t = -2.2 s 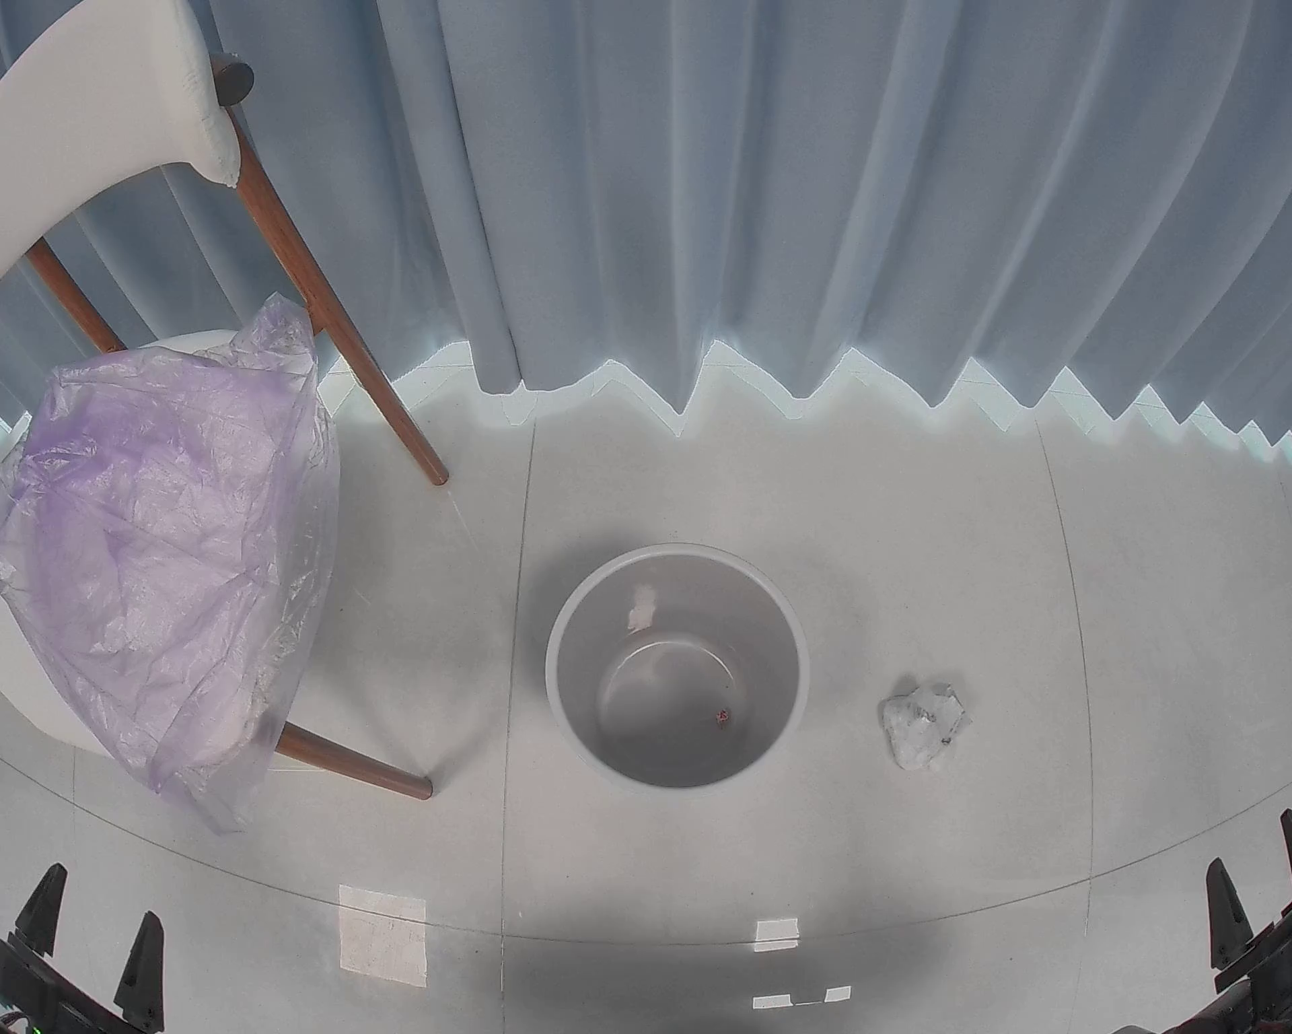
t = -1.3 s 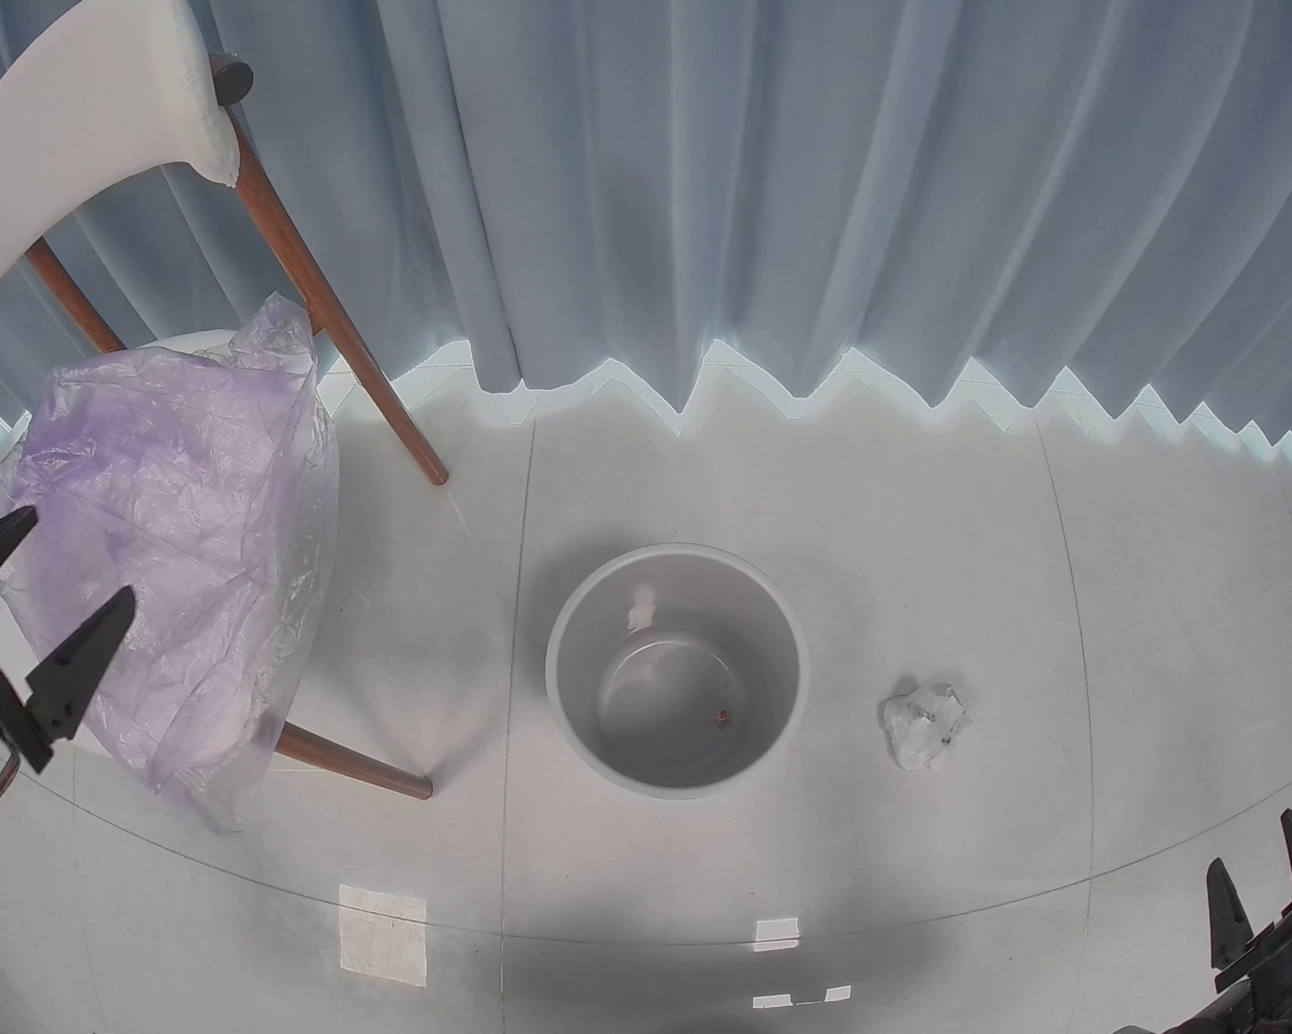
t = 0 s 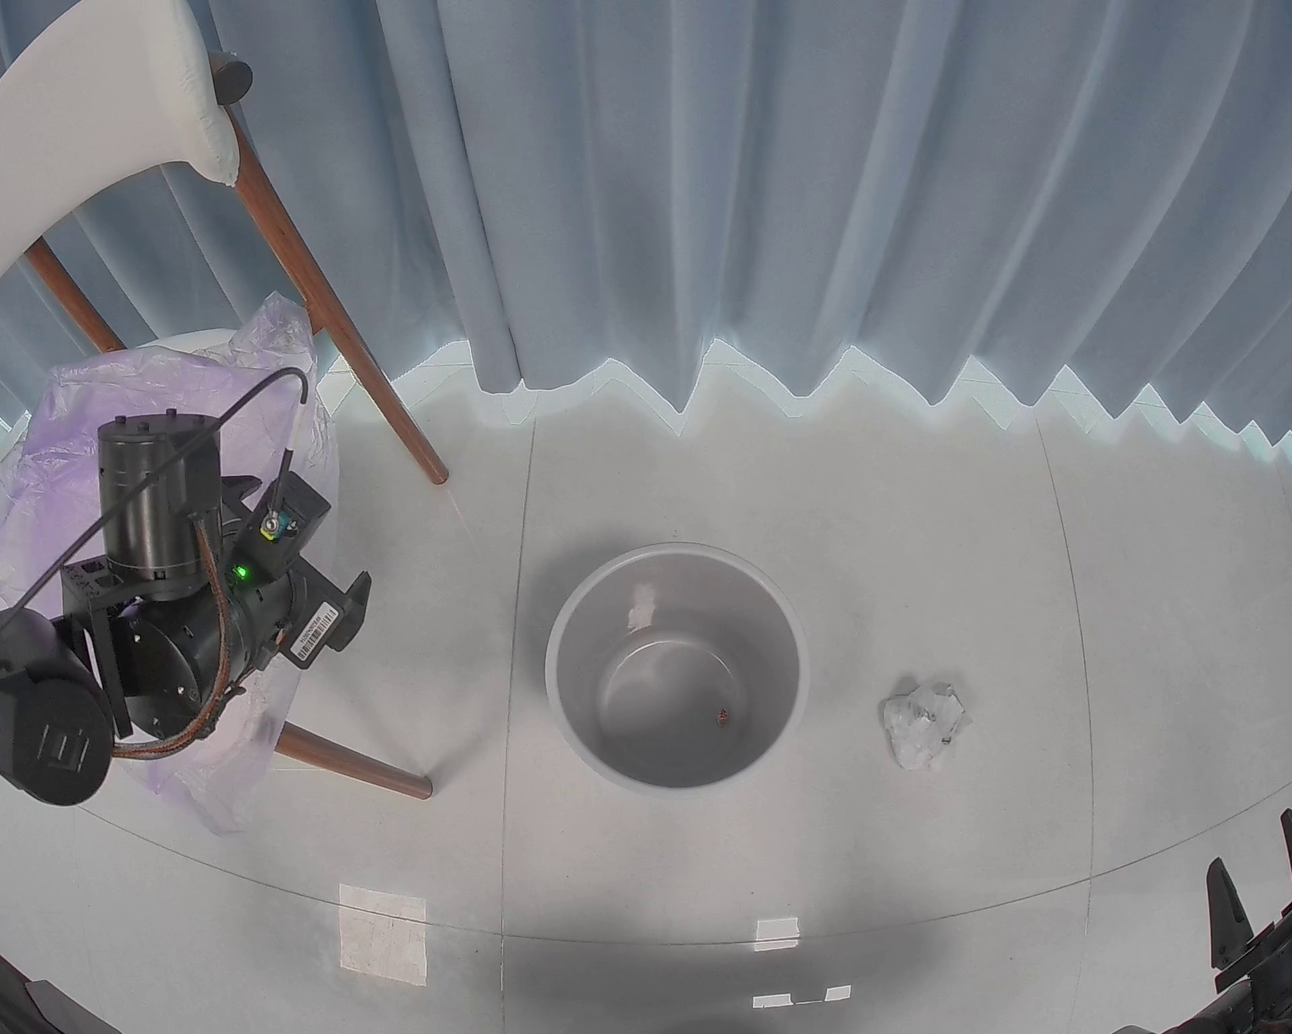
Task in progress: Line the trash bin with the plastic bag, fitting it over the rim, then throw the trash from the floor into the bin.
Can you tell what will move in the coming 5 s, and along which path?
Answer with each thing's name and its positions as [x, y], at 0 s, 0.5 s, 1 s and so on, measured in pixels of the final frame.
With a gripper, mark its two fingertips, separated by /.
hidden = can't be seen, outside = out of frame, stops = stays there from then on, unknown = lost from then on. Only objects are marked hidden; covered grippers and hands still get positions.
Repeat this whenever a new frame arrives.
translucent purple plastic bag: [178, 551] [188, 553] [198, 555] [208, 557] [382, 597] [556, 637] [731, 677] [719, 673] [688, 668] [705, 668] [707, 685]
robot's left gripper: [258, 490]/[359, 579] [254, 493]/[335, 564] [300, 510]/[305, 514] [304, 513]/[309, 516] [497, 437]/[504, 439] [767, 466]/[778, 469] [898, 506]/[908, 507] [720, 523]/[727, 524] [652, 548]/[659, 550] [674, 576]/[679, 581] [692, 615]/[697, 620]
robot's right gripper: [1217, 864]/[1285, 819] [1217, 864]/[1285, 819] [1217, 864]/[1285, 819] [1217, 864]/[1285, 819] [1217, 864]/[1285, 819] [1217, 865]/[1285, 819] [1217, 864]/[1285, 819] [1217, 864]/[1285, 819] [1216, 865]/[1284, 819] [1214, 868]/[1283, 820] [1253, 791]/outside

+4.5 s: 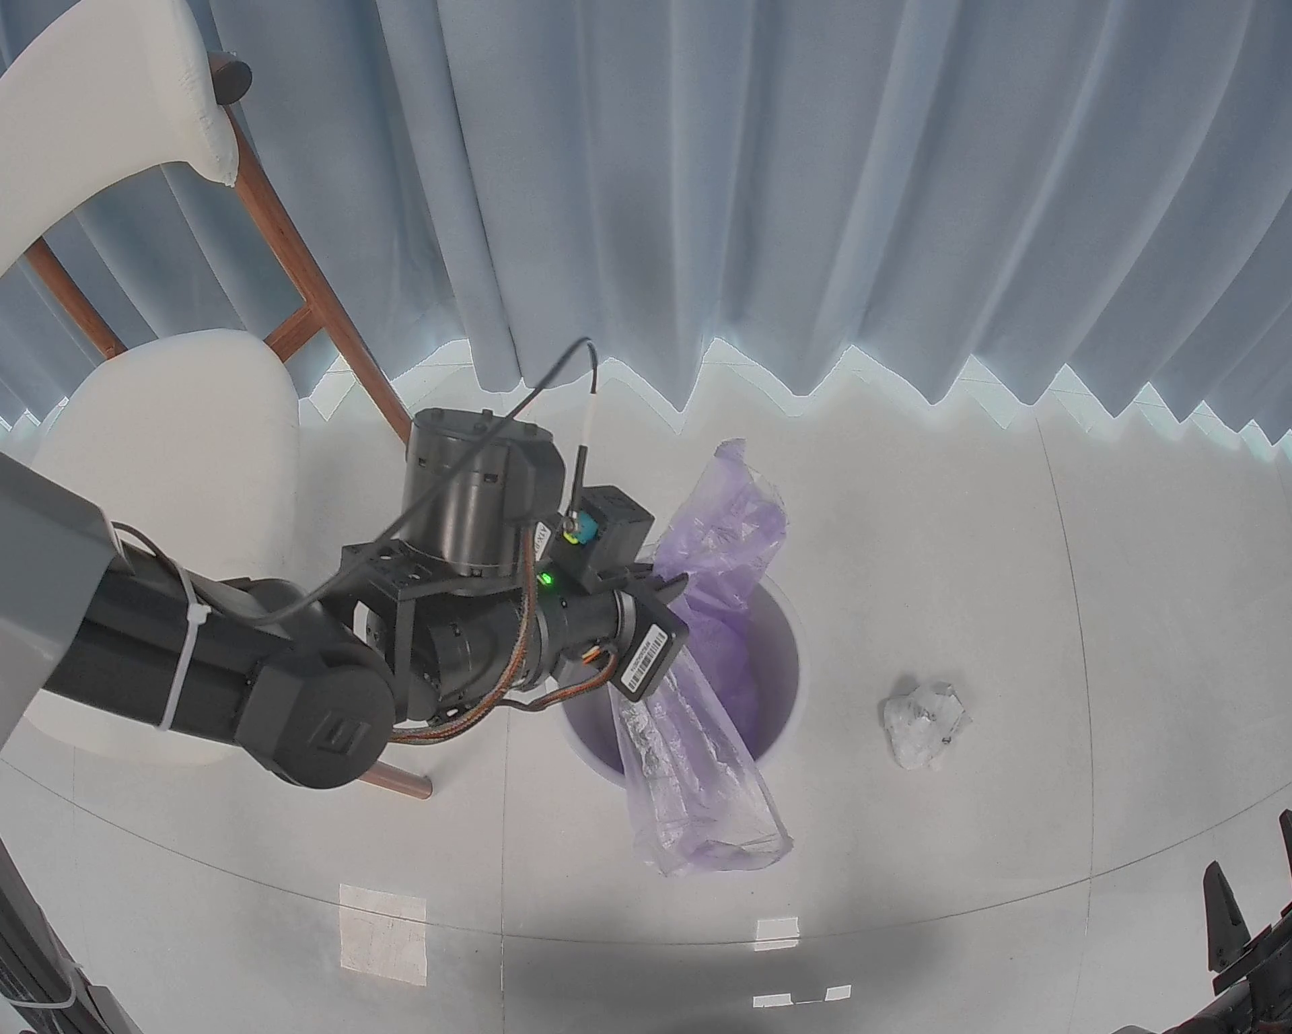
translucent purple plastic bag: [705, 668] [707, 685] [710, 701] [708, 711] [711, 716] [717, 717] [718, 708] [714, 675] [712, 661] [712, 653] [715, 634]
robot's left gripper: [674, 576]/[679, 581] [692, 615]/[697, 620] [685, 635]/[690, 640] [676, 649]/[681, 653] [690, 649]/[696, 654] [701, 651]/[706, 656] [707, 657]/[712, 662] [619, 587]/[727, 666] [530, 611]/[639, 681] [577, 637]/[637, 675] [587, 567]/[592, 569]
robot's right gripper: [1214, 868]/[1283, 820] [1253, 791]/outside [1121, 634]/[1158, 665] [877, 537]/[928, 625] [801, 583]/[862, 661] [767, 581]/[831, 654] [772, 588]/[776, 592] [790, 524]/[794, 527] [802, 539]/[806, 541] [810, 544]/[814, 545] [849, 518]/[852, 519]

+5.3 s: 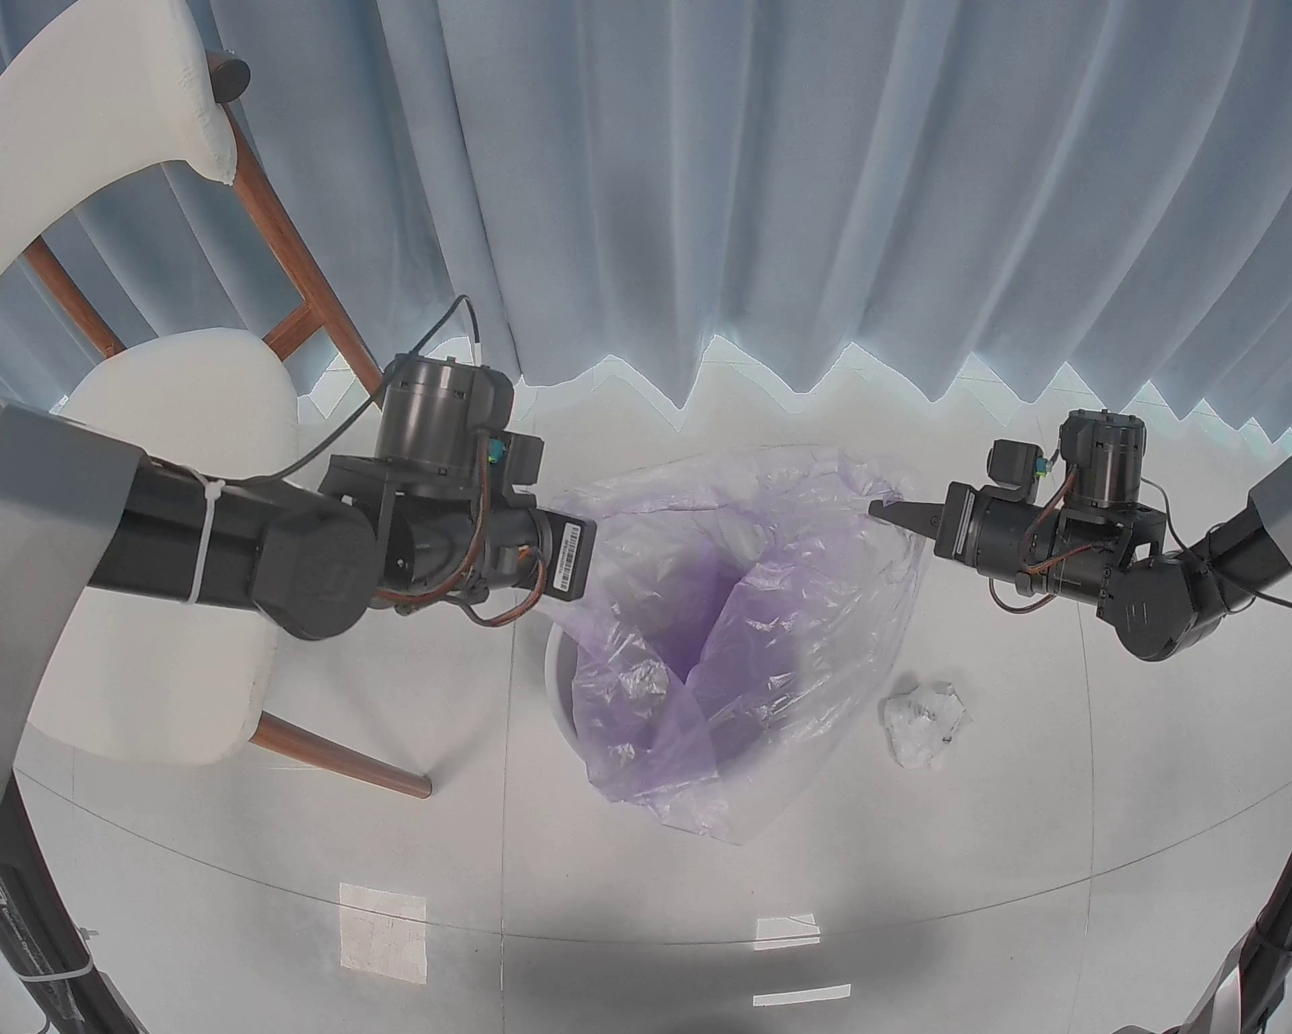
translucent purple plastic bag: [727, 620] [722, 583] [719, 597] [714, 623] [717, 635] [717, 632] [720, 630] [715, 607] [708, 584] [702, 583] [694, 602]
robot's left gripper: [570, 536]/[575, 537] [564, 513]/[569, 514] [579, 539]/[584, 539] [580, 536]/[585, 536] [587, 531]/[592, 531] [588, 526]/[594, 526] [595, 533]/[601, 533] [561, 525]/[566, 524] [524, 520]/[529, 519] [521, 573]/[525, 572] [502, 611]/[506, 610]
robot's right gripper: [877, 514]/[880, 516] [867, 484]/[870, 486] [845, 497]/[892, 530] [834, 601]/[879, 648] [806, 672]/[862, 712] [778, 705]/[835, 736] [780, 702]/[787, 706] [840, 631]/[843, 634] [874, 525]/[877, 528] [867, 576]/[870, 579] [863, 619]/[866, 621]

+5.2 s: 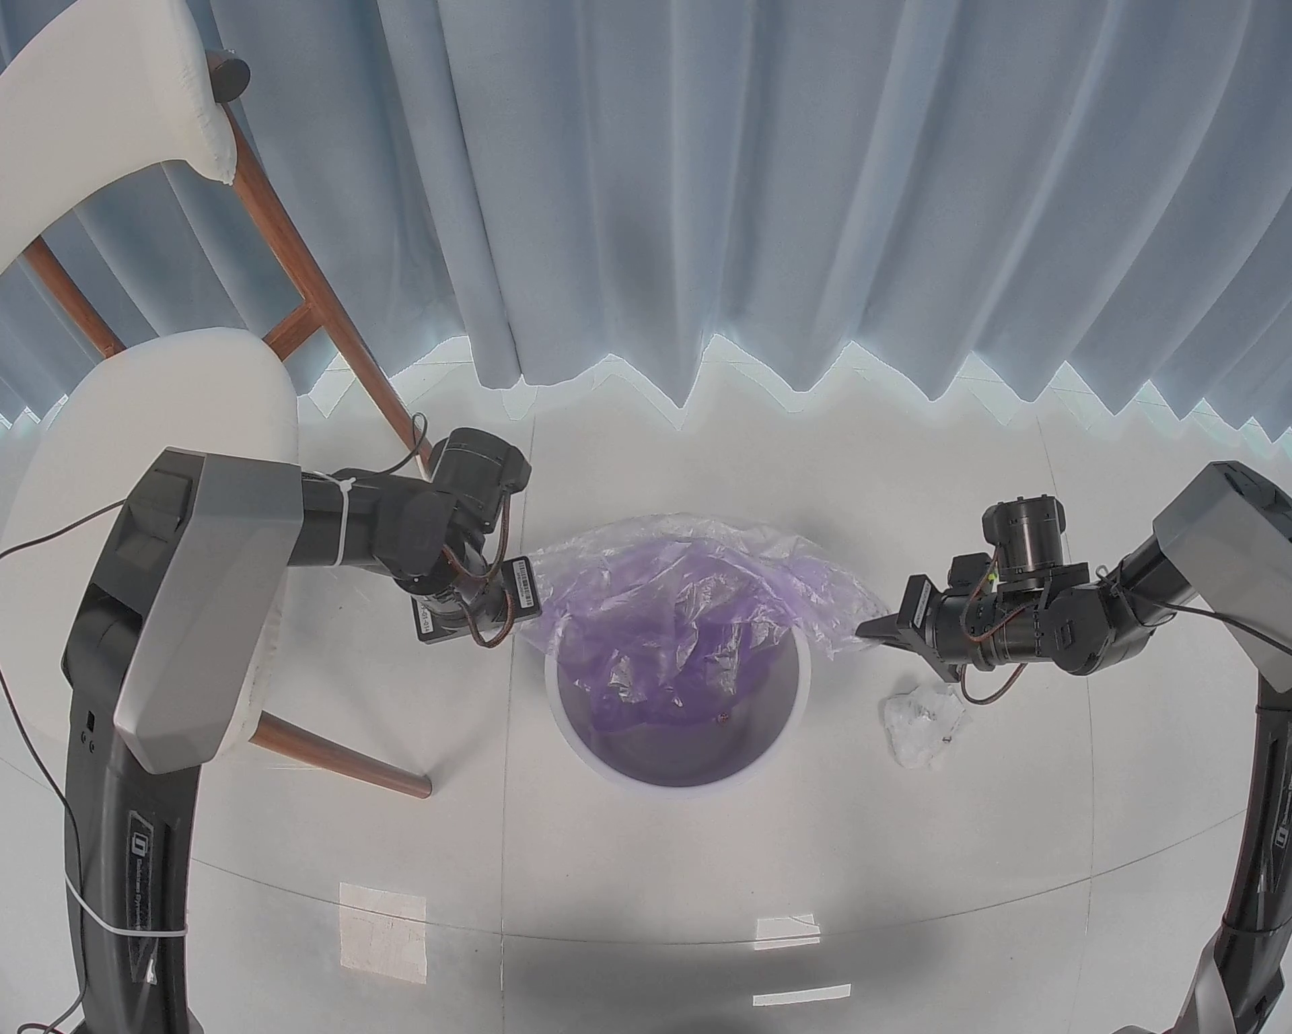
robot's left gripper: [496, 622]/[501, 621] [505, 580]/[509, 578] [498, 619]/[503, 618] [493, 660]/[497, 659] [497, 664]/[502, 663] [488, 660]/[493, 659] [431, 672]/[530, 650] [430, 627]/[538, 605] [574, 593]/[676, 631] [626, 537]/[703, 610] [661, 608]/[664, 611]
robot's right gripper: [862, 637]/[865, 640] [858, 604]/[861, 607] [851, 610]/[854, 612] [849, 638]/[852, 641] [862, 660]/[865, 663] [872, 684]/[875, 686] [858, 658]/[915, 692] [880, 602]/[934, 635] [910, 590]/[961, 620] [935, 587]/[986, 617] [945, 590]/[995, 619]

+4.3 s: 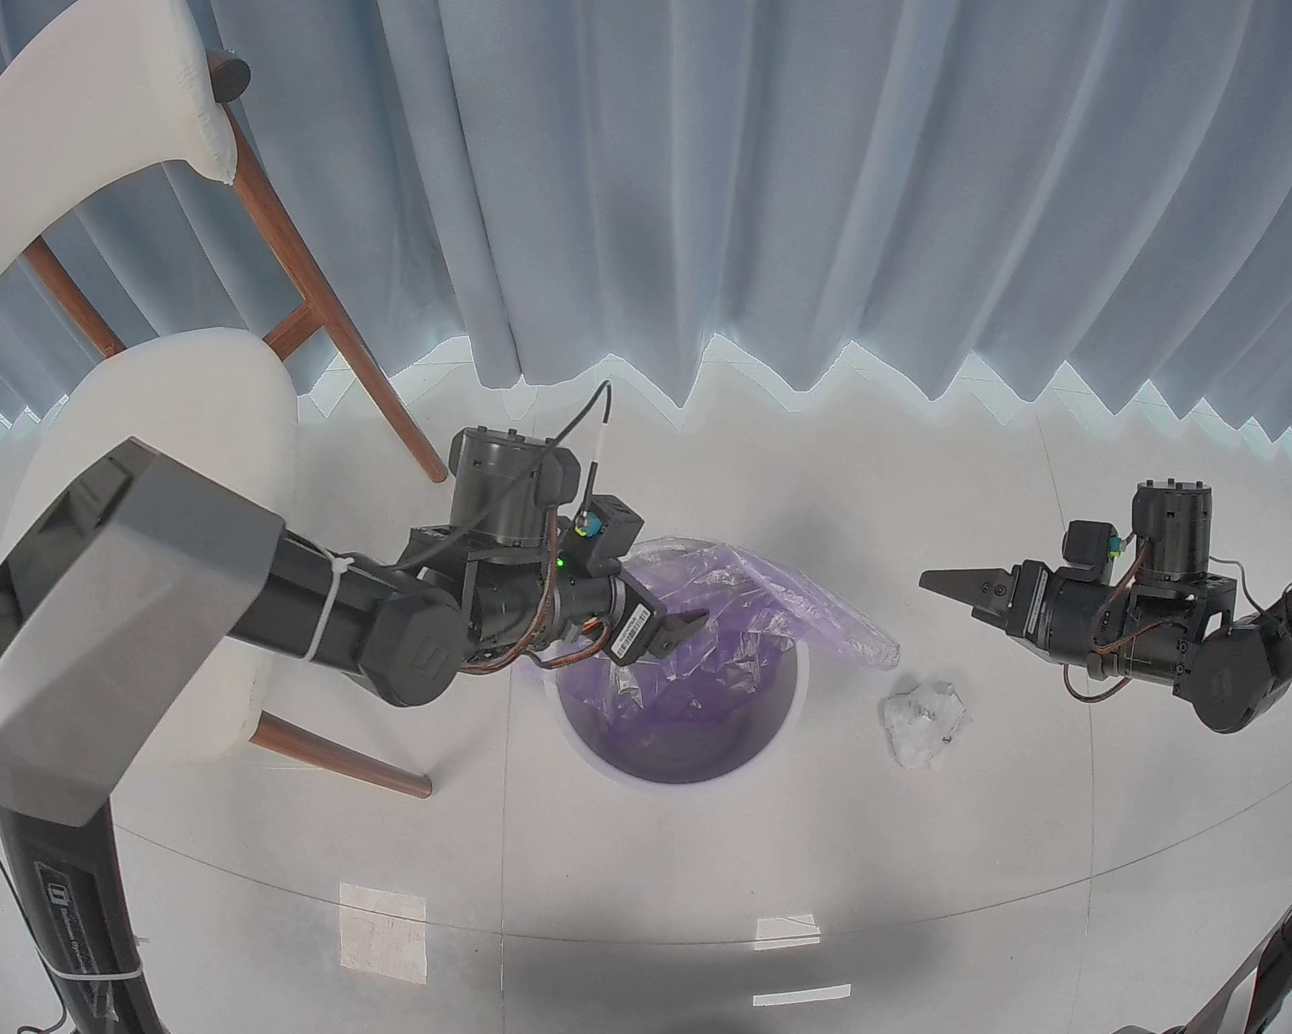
translucent purple plastic bag: [686, 628] [691, 627] [696, 626] [694, 673] [689, 696] [692, 695] [691, 695] [691, 695] [692, 693] stops
robot's left gripper: [617, 541]/[699, 614] [655, 585]/[673, 603] [658, 681]/[661, 684] [635, 822]/[638, 826] [613, 875]/[615, 879] [602, 854]/[644, 921] [567, 849]/[641, 932] [503, 833]/[603, 863] [473, 789]/[570, 800] [495, 728]/[578, 696] [516, 680]/[606, 666]
robot's right gripper: [927, 587]/[978, 617] [942, 582]/[992, 611] [950, 603]/[999, 631] [909, 684]/[964, 704] [894, 710]/[951, 729] [895, 711]/[952, 730] [878, 648]/[930, 666] [838, 630]/[885, 645] [824, 640]/[846, 646] [853, 648]/[856, 649] [859, 663]/[862, 664]

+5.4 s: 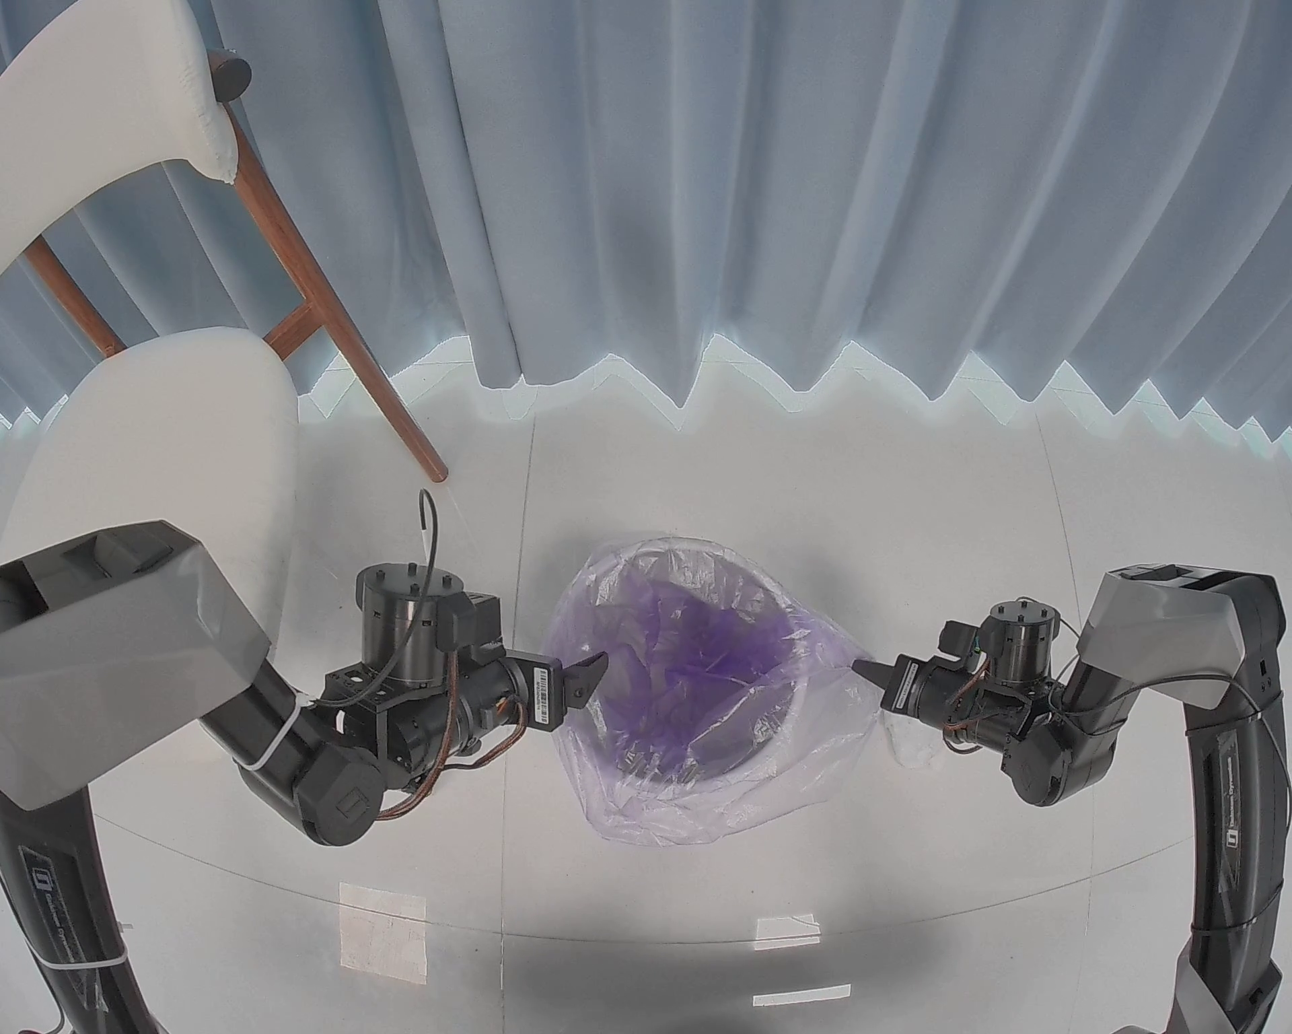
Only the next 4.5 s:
translucent purple plastic bag: [702, 689] [697, 687] [688, 665] [689, 669] [693, 702] [697, 729] [694, 721] [686, 691] stops
gray round trash bin: [676, 666] [676, 666] [676, 665] [677, 670] [680, 694] [680, 713] [675, 704] [666, 674] stops
robot's left gripper: [502, 642]/[600, 659] [526, 665]/[530, 665] [494, 634]/[499, 634] [511, 655]/[516, 655] [515, 734]/[519, 734] [516, 740]/[521, 741] [508, 748]/[513, 748] [506, 712]/[511, 713] [439, 691]/[531, 695] [429, 745]/[526, 751]
robot's right gripper: [858, 670]/[861, 671] [855, 669]/[858, 670] [862, 654]/[865, 655] [859, 658]/[862, 659] [859, 697]/[862, 698] [859, 723]/[862, 723] [852, 749]/[855, 749] [849, 683]/[852, 683] [848, 662]/[896, 680] [864, 702]/[916, 718]

